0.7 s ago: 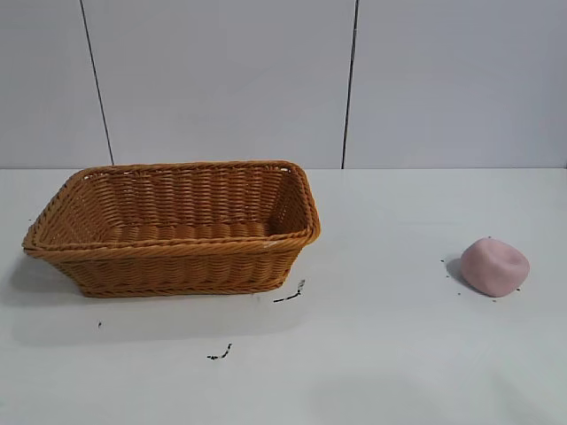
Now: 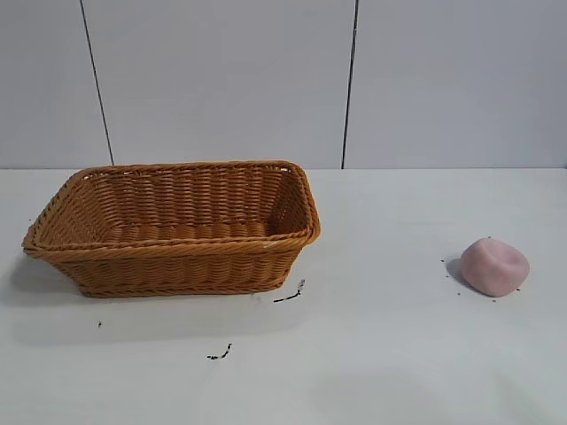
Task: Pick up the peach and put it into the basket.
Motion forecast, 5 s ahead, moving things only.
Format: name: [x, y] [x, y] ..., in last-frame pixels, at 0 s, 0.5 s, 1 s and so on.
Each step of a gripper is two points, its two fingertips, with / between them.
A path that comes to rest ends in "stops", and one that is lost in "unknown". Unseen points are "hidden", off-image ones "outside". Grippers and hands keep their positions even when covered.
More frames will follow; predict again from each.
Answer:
pink peach: [494, 267] [494, 267] [494, 267] [494, 267] [494, 267] [494, 263] [493, 259] [488, 166] [403, 77] [245, 113] [219, 204]
black gripper: outside outside [513, 192]/[565, 191] [472, 229]/[552, 229] [447, 267]/[532, 269] [464, 265]/[522, 260] [481, 263]/[511, 250] [480, 171]/[504, 156] [396, 82]/[419, 68] [240, 121]/[259, 105] [213, 213]/[233, 197]

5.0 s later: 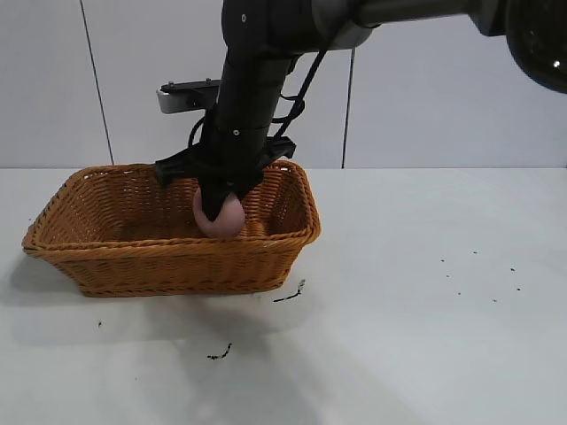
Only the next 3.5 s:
pink peach: [219, 211] [214, 221] [212, 227] stops
black gripper: [212, 220]/[232, 205] [202, 152]/[256, 138] [267, 106]/[338, 96] [382, 85]/[453, 81] [452, 43]/[534, 41] outside outside outside

